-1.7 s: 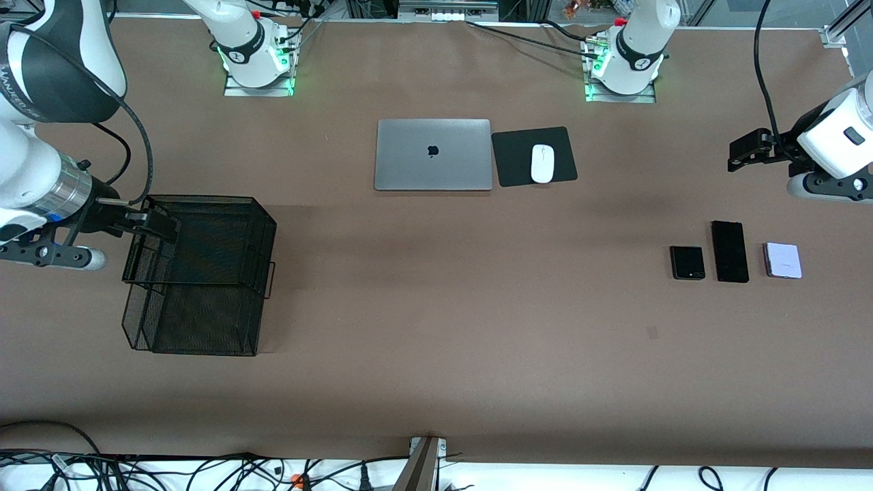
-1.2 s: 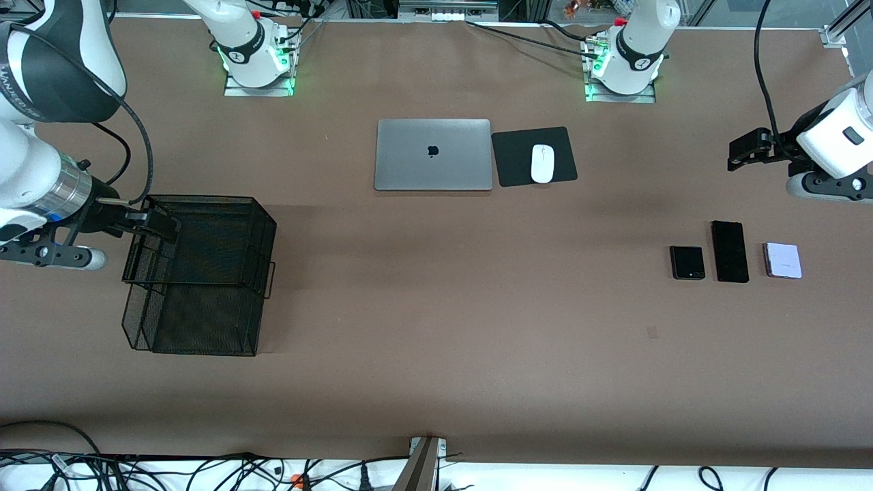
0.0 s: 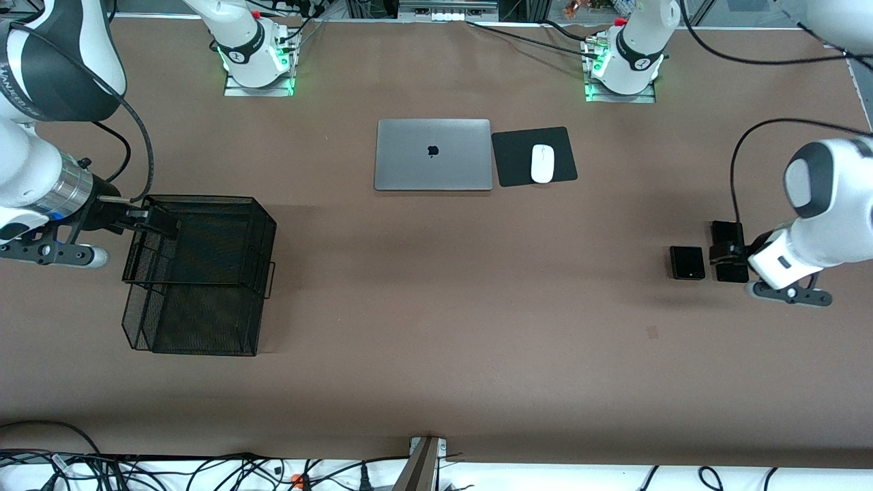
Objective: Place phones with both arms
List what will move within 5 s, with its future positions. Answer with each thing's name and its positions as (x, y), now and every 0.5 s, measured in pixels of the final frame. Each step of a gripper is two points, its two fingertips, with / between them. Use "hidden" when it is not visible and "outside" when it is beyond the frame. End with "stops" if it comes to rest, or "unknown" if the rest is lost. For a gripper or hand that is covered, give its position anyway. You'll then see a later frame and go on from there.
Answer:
small square black phone: (687, 262) (687, 262) (687, 262) (688, 262) (690, 265) (692, 268) (693, 270) hidden hidden (401, 266) (402, 267)
robot's left gripper: (712, 261)/(756, 268) (694, 277)/(733, 282) (679, 272)/(715, 273) (671, 267)/(706, 266) (672, 266)/(700, 265) (674, 269)/(702, 266) (648, 279)/(679, 275) (520, 260)/(552, 255) (432, 260)/(462, 256) (384, 264)/(414, 262) (387, 269)/(415, 265)

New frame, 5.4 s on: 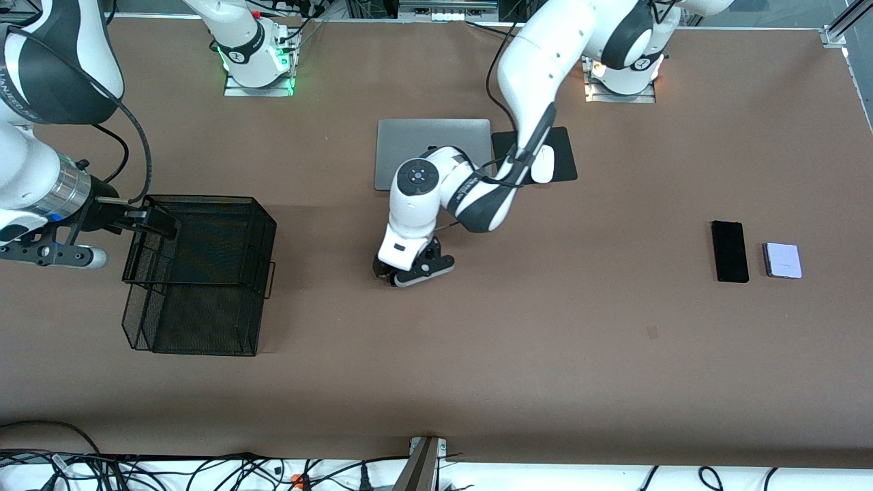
robot's left gripper: (387, 276)/(421, 265) (456, 279)/(496, 263) (586, 267)/(629, 265) (681, 266)/(721, 272) (722, 255)/(761, 260) (733, 252)/(768, 252) (722, 251)/(757, 250) (712, 252)/(746, 252) stops
robot's right gripper: (123, 231)/(172, 236) (185, 228)/(231, 227) (322, 238)/(364, 229) (379, 248)/(415, 238) (379, 263)/(413, 251) (381, 269)/(415, 256) (381, 269)/(414, 257) (383, 270)/(415, 258) (387, 272)/(414, 261) (341, 284)/(373, 276) (230, 263)/(269, 263)

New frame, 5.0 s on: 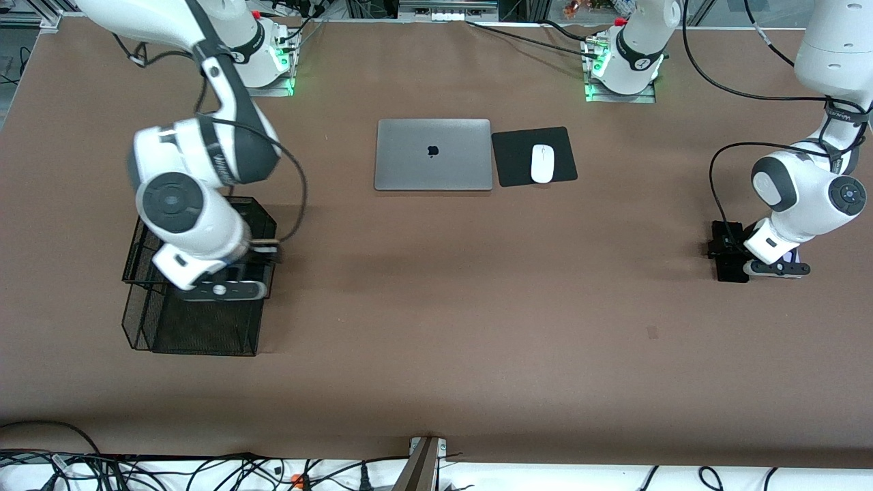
small square black phone: hidden (187, 246) (157, 230) (162, 237) (167, 242) (168, 243) hidden hidden hidden hidden (168, 243)
long black phone: (730, 251) (730, 251) (730, 251) (724, 260) (628, 261) hidden hidden hidden (405, 249) stops
robot's left gripper: (711, 256)/(745, 257) (714, 257)/(744, 259) (715, 257)/(743, 258) (712, 264)/(740, 265) (609, 272)/(639, 268) (507, 262)/(537, 254) (424, 257)/(455, 255) (394, 249)/(422, 250) (387, 256)/(420, 254) (394, 268)/(431, 262) (476, 258)/(515, 252)
robot's right gripper: (230, 263)/(269, 263) (163, 233)/(203, 236) (138, 224)/(174, 224) (144, 233)/(179, 233) (147, 240)/(183, 241) (133, 246)/(176, 246) (140, 241)/(186, 238) (194, 244)/(239, 239) (198, 243)/(244, 239) (206, 242)/(251, 237) (293, 235)/(334, 233)

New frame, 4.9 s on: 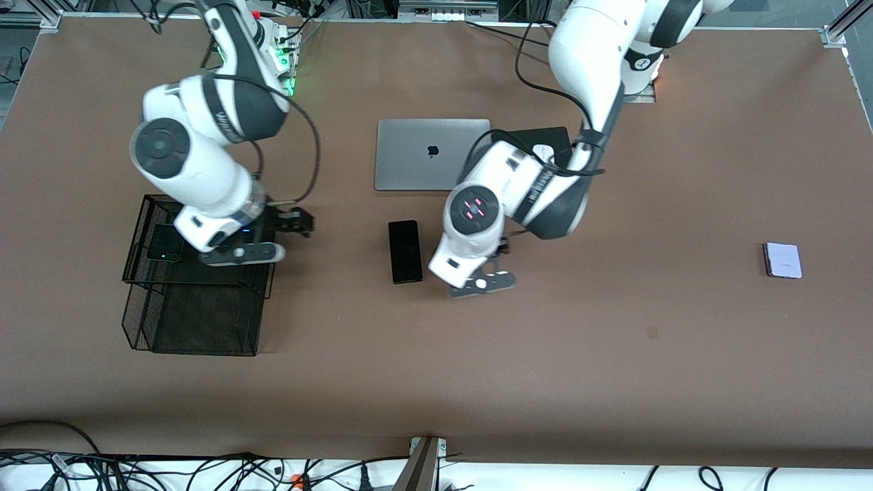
long black phone: (405, 251) (405, 251) (405, 251) (400, 254) (385, 261) (370, 268) (338, 267) (282, 253) (226, 239) (214, 237) (214, 239)
robot's left gripper: (446, 262)/(486, 255) (555, 259)/(595, 260) (679, 268)/(721, 276) (779, 264)/(822, 276) (797, 260)/(837, 266) (780, 261)/(816, 262) (776, 258)/(811, 258) (771, 260)/(807, 260) (767, 262)/(802, 261) (762, 264)/(797, 264) (764, 264)/(793, 264)
robot's right gripper: (259, 237)/(302, 234) (357, 243)/(395, 239) (381, 254)/(417, 247) (386, 257)/(420, 250) (389, 257)/(421, 249) (385, 261)/(414, 255) (293, 269)/(328, 264) (212, 242)/(248, 239) (201, 231)/(233, 229) (199, 235)/(232, 233) (197, 238)/(230, 237)

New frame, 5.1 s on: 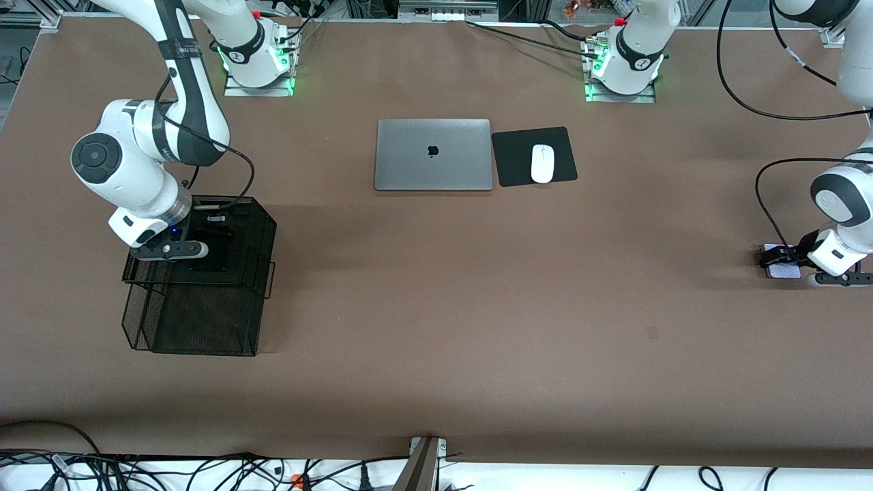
lavender flip phone: (782, 261) (718, 268) (655, 276) (600, 273) (439, 236) hidden (404, 261) stops
robot's left gripper: (764, 265)/(793, 265) (768, 271)/(797, 269) (662, 289)/(691, 281) (549, 274)/(579, 260) (449, 240)/(480, 233) (392, 245)/(423, 244) (391, 259)/(421, 257) (389, 265)/(418, 260) (387, 266)/(421, 258) (396, 282)/(435, 266) (548, 269)/(592, 256)
robot's right gripper: (196, 238)/(229, 237) (191, 240)/(229, 239) (184, 242)/(226, 240) (157, 242)/(202, 240) (156, 243)/(199, 242) (162, 245)/(205, 243) (164, 245)/(208, 243) (165, 244)/(208, 243) (165, 244)/(208, 242) (219, 233)/(263, 225) (341, 235)/(381, 227)

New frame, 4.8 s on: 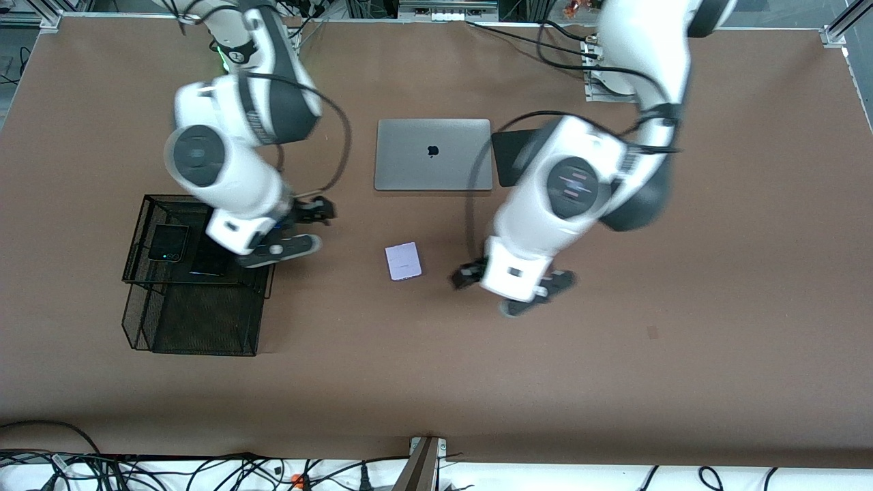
lavender flip phone: (404, 261) (404, 261) (404, 261) (404, 261) (404, 261) (404, 261) (344, 277) (237, 298) (170, 311) (165, 312) (177, 308)
robot's left gripper: (463, 282)/(503, 263) (669, 245)/(713, 240) (772, 241)/(823, 240) (786, 176)/(844, 181) (735, 162)/(789, 170) (718, 159)/(770, 167) (714, 159)/(766, 168) stops
robot's right gripper: (285, 232)/(328, 222) (383, 241)/(420, 235) (383, 256)/(419, 248) (387, 261)/(421, 252) (387, 261)/(420, 250) (389, 261)/(419, 251) (341, 274)/(375, 268) (206, 292)/(246, 285) (147, 302)/(187, 298) (151, 300)/(188, 297) (155, 300)/(191, 298)

